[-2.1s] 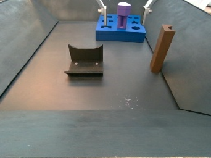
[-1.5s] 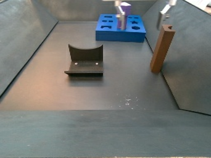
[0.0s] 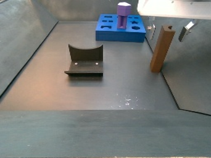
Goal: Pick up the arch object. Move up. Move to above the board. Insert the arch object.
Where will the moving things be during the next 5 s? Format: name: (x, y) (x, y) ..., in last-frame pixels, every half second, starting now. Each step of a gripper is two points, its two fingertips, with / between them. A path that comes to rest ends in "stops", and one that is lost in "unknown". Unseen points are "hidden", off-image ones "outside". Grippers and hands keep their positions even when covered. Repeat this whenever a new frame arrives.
brown arch block: (162, 49) (164, 49) (163, 47) (163, 44) (165, 34) (164, 21) (160, 6) (146, 3) (133, 0) (123, 0) (114, 0)
gripper: (152, 38)/(178, 40) (159, 39)/(171, 40) (158, 38)/(170, 39) (157, 36)/(168, 37) (159, 26)/(172, 27) (156, 8)/(169, 10) outside outside outside outside outside

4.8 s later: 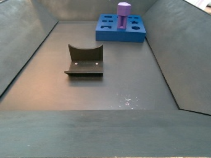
brown arch block: (117, 0) (110, 0) (108, 0) (109, 0) (109, 0) (109, 0) (107, 0) (107, 6) (106, 8) stops
gripper: outside outside outside outside outside outside outside outside outside/(106, 2) outside/(103, 2) (105, 0)/(104, 3)

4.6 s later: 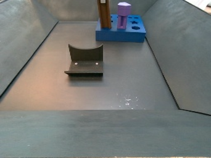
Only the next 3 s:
brown arch block: (104, 9) (105, 9) (107, 9) (108, 9) (109, 12) (109, 15) (109, 17)
gripper: outside/(103, 3) (105, 0)/(104, 3) outside/(107, 2) outside/(107, 2) (106, 0)/(105, 3) (108, 6)/(109, 9) (109, 12)/(110, 15)

